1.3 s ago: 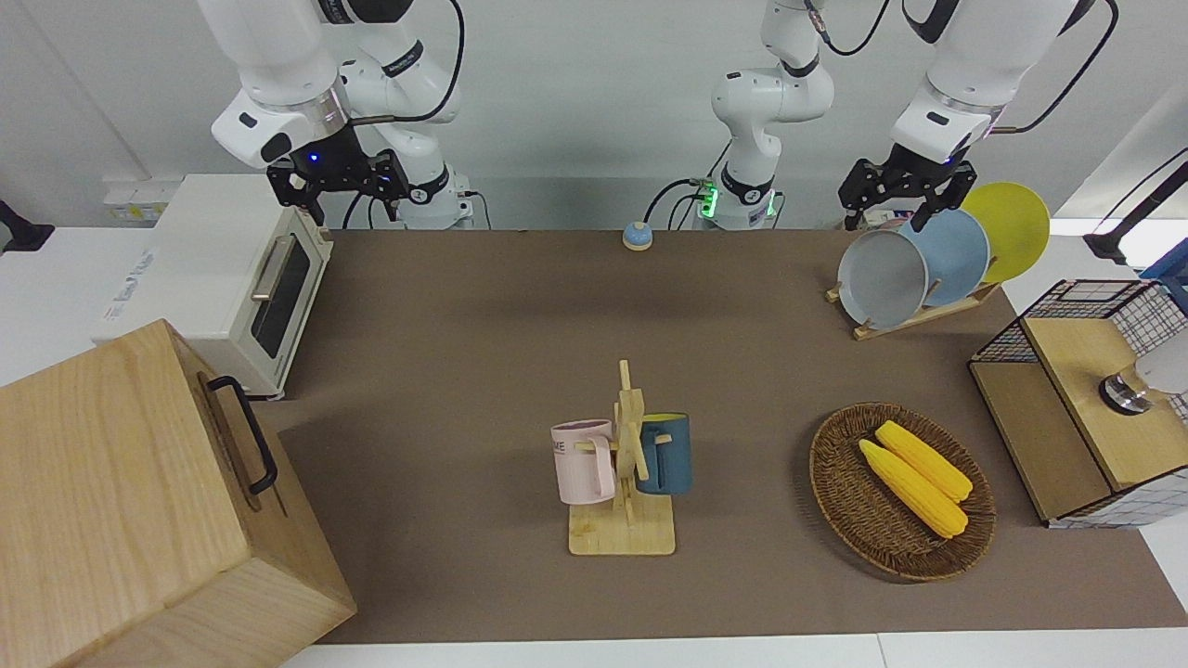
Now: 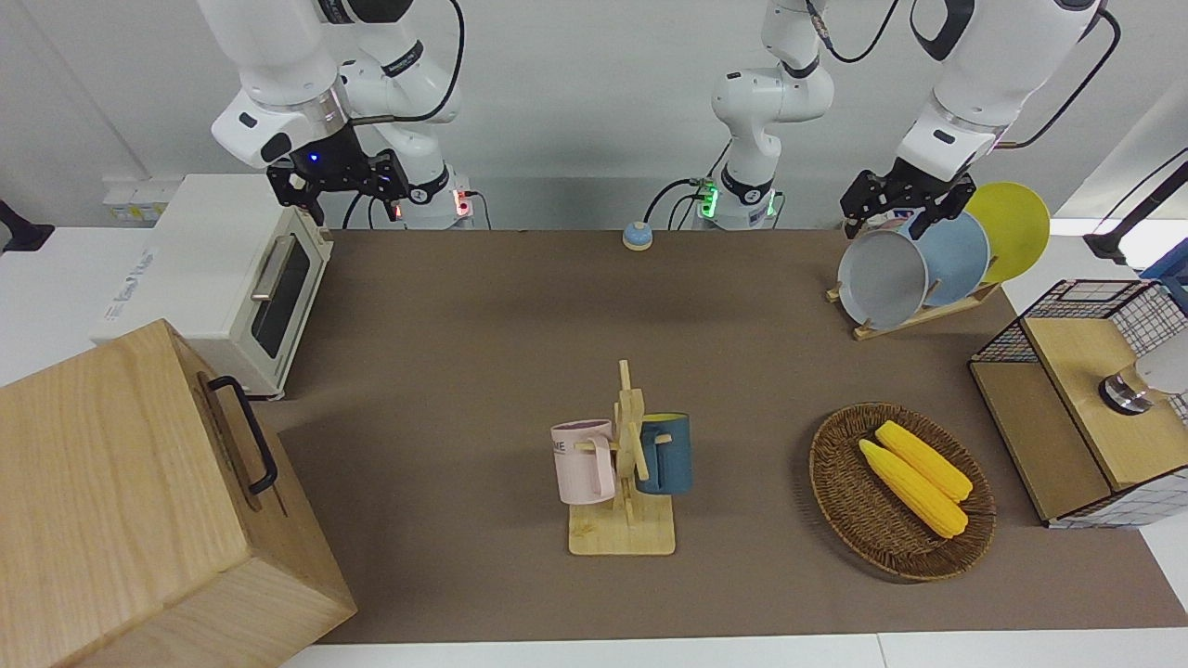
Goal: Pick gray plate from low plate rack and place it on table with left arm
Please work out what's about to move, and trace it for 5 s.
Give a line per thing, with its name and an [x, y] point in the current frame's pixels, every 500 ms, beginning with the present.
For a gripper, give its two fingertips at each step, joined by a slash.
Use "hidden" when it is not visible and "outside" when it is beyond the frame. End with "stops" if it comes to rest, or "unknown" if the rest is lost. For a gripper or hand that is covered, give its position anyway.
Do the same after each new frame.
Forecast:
gray plate: [882, 278] [882, 278] [882, 278] [882, 278] [882, 278] [882, 278] [882, 278] [882, 278] [882, 278] [896, 259] [870, 255]
robot's left gripper: [850, 234]/[908, 234] [835, 219]/[891, 218] [858, 213]/[910, 211] [896, 219]/[946, 212] [904, 238]/[951, 229] [893, 251]/[938, 242] [895, 261]/[925, 255] [908, 262]/[916, 261] [916, 254]/[923, 252] [937, 227]/[945, 225] [892, 241]/[899, 241]

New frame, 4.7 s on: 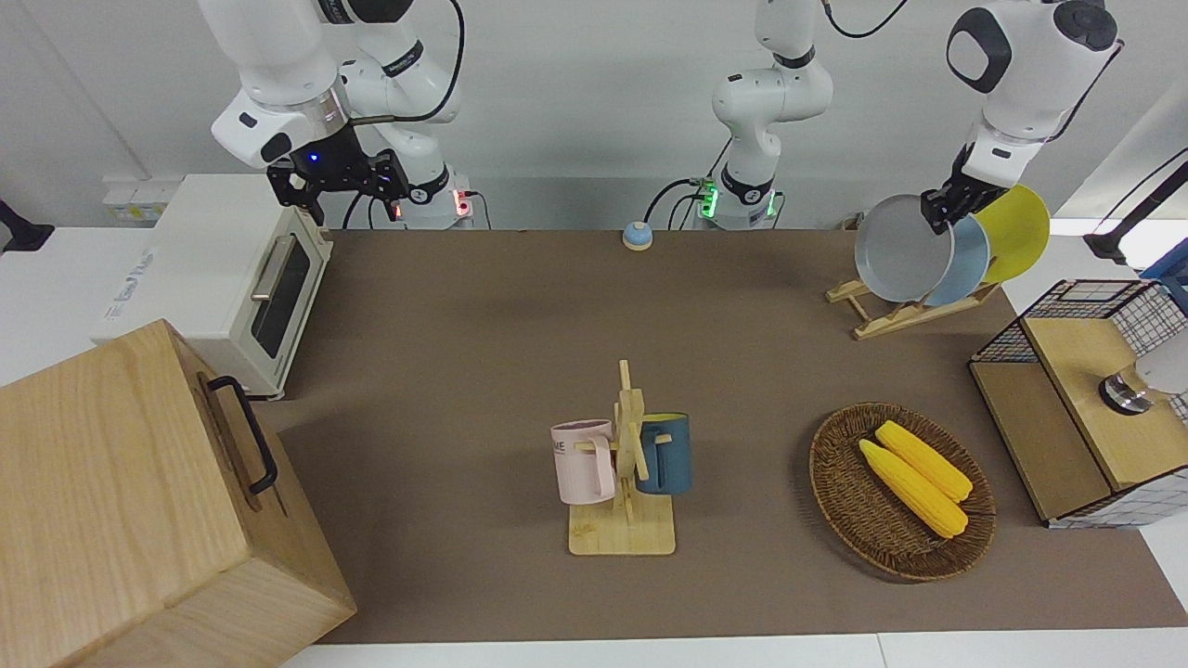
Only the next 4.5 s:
gray plate: [904, 249] [851, 258] [778, 265] [747, 290] [731, 308] [722, 319] stops
robot's left gripper: [932, 228]/[940, 227] [871, 247]/[878, 247] [820, 258]/[827, 261] [783, 286]/[791, 289] [766, 307]/[773, 310] [760, 307]/[776, 315] [759, 304]/[789, 318] [805, 296]/[849, 306] [868, 254]/[923, 257] [889, 227]/[949, 230]

